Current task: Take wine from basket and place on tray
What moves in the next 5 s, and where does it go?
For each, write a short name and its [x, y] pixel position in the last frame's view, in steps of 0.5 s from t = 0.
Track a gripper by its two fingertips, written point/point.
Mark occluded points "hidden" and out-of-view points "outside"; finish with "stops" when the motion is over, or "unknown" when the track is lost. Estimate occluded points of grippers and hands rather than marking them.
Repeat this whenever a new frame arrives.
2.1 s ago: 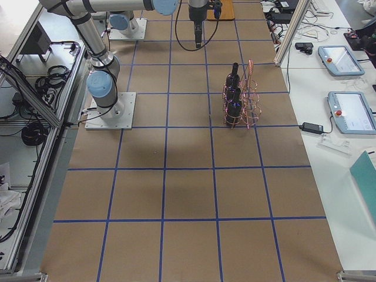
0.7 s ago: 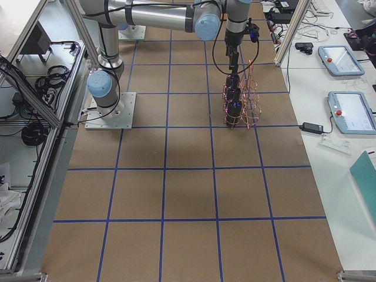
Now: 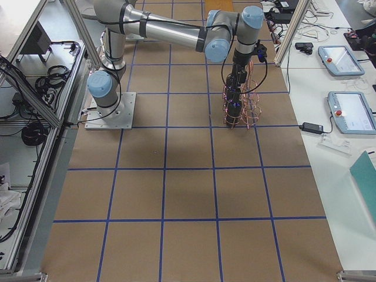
dark wine bottle: [233, 97] [233, 97] [233, 97] [234, 92] [231, 83] [216, 70] [202, 57] [196, 48] [191, 40] [186, 33] [182, 30]
robot's right gripper: [235, 72]/[238, 85] [235, 76]/[238, 88] [235, 80]/[237, 85] [237, 79]/[238, 83] [236, 65]/[237, 69] [219, 47]/[221, 52] [204, 36]/[204, 40] [196, 28]/[196, 32] [192, 23]/[191, 26] [186, 13]/[185, 16] [182, 11]/[181, 14]

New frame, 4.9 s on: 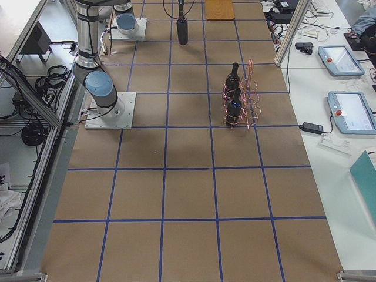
robot's left gripper: outside outside outside outside outside outside outside outside/[194, 3] [189, 2]/[188, 9] [189, 5]/[188, 13] [188, 7]/[188, 14]
robot's right gripper: [182, 11]/[182, 14] [183, 13]/[182, 16] [184, 13]/[183, 16] [184, 12]/[184, 17] [184, 4]/[183, 13] [187, 2]/[185, 11] [192, 7]/[191, 18] [188, 19]/[189, 30] [192, 21]/[193, 33] [196, 21]/[197, 33] [202, 19]/[203, 31]

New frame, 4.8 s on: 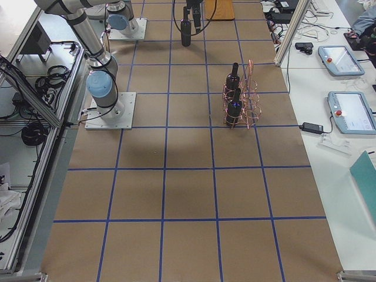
dark wine bottle: [186, 31] [186, 31] [186, 31] [186, 31] [189, 27] [192, 22] [199, 15] [207, 8] [213, 3] [216, 1] [218, 1]
robot's left gripper: [188, 7]/[188, 14] [188, 8]/[188, 14] [187, 11]/[188, 15] [187, 12]/[188, 15] [189, 9]/[189, 12] [194, 2]/[194, 5] outside outside outside outside outside

